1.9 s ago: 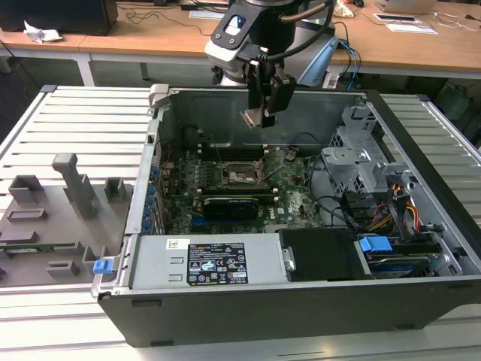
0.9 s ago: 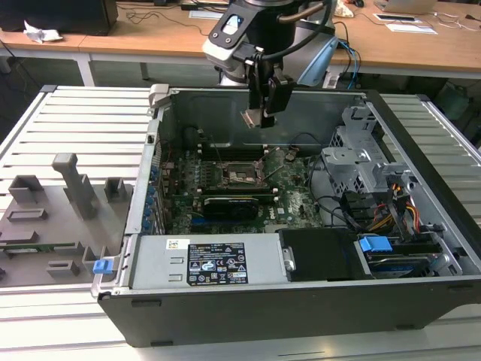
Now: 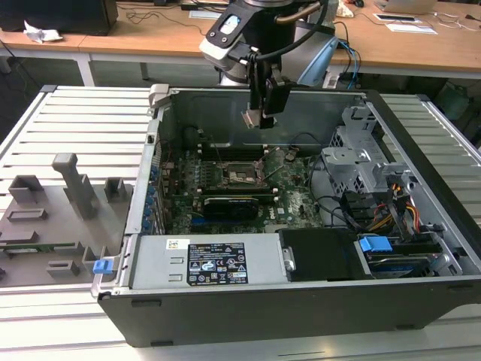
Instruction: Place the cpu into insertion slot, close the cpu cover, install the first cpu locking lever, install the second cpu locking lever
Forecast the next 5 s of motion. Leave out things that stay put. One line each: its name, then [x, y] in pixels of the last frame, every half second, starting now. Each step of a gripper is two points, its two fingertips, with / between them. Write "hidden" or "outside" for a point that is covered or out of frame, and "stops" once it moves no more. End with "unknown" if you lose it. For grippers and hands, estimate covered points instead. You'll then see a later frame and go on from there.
silver square CPU: [259, 119] [259, 120] [259, 121] [259, 122] [259, 123] [259, 124] [259, 125] stops
gripper: [265, 129]/[257, 113] [264, 130]/[258, 114] [263, 131]/[258, 115] [262, 133]/[258, 117] [262, 134]/[258, 118] [262, 135]/[258, 119] [262, 136]/[258, 120] [262, 137]/[257, 121] stops

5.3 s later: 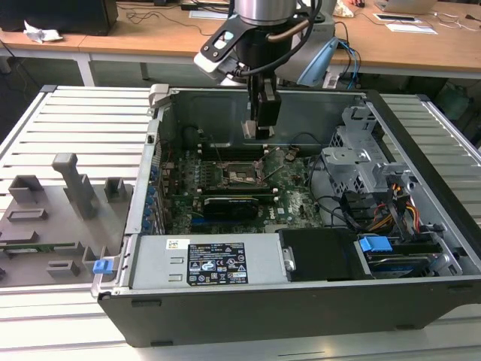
silver square CPU: [258, 129] [257, 131] [257, 134] [257, 136] [257, 137] [257, 138] [256, 139] [256, 140] stops
gripper: [261, 140]/[257, 124] [261, 141]/[257, 124] [261, 144]/[256, 128] [260, 146]/[256, 130] [260, 147]/[256, 131] [260, 148]/[256, 132] [260, 149]/[256, 133] [260, 151]/[256, 135] stops

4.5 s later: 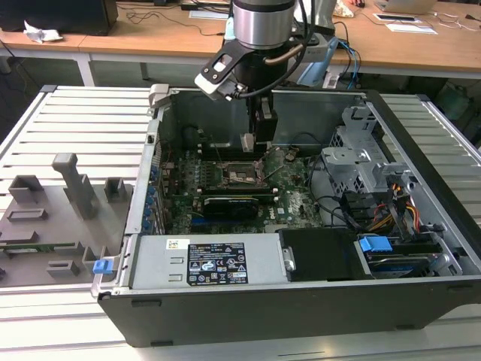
silver square CPU: [256, 143] [256, 144] [255, 145] [254, 146] [253, 148] [252, 149] [252, 150] [251, 150] [251, 152] stops
gripper: [259, 153]/[255, 137] [259, 154]/[255, 138] [259, 155]/[255, 139] [258, 157]/[255, 141] [256, 159]/[252, 143] [255, 160]/[252, 144] [255, 160]/[252, 144] [255, 161]/[252, 145] stops

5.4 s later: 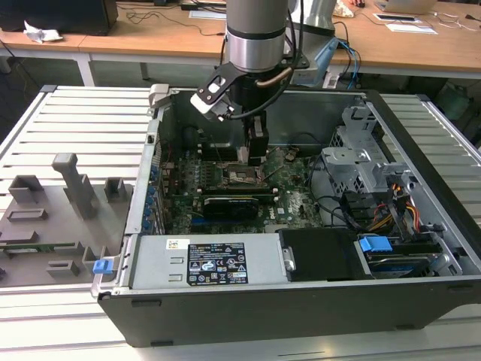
silver square CPU: [250, 156] [250, 157] [249, 159] [248, 161] [248, 162] [248, 163] [247, 165] [247, 166] stops
gripper: [254, 166]/[251, 150] [253, 168]/[251, 151] [252, 169]/[249, 153] [251, 171]/[249, 155] [251, 173]/[248, 157] [251, 173]/[248, 158] [250, 175]/[248, 159] [249, 177]/[246, 161] stops

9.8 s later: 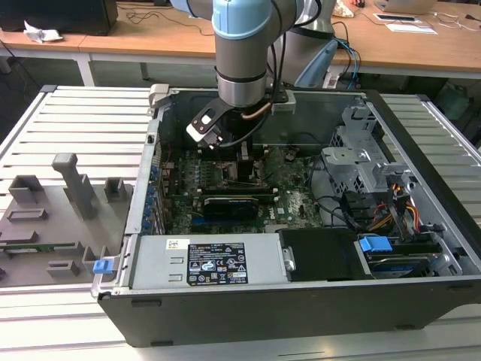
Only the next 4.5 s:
gripper: [244, 182]/[242, 167] [243, 182]/[242, 167] [243, 183]/[242, 168] [243, 183]/[242, 168] [243, 183]/[242, 168] [243, 184]/[241, 166] [243, 183]/[241, 166] [243, 180]/[242, 166] [242, 173]/[242, 171] [242, 170]/[242, 170]

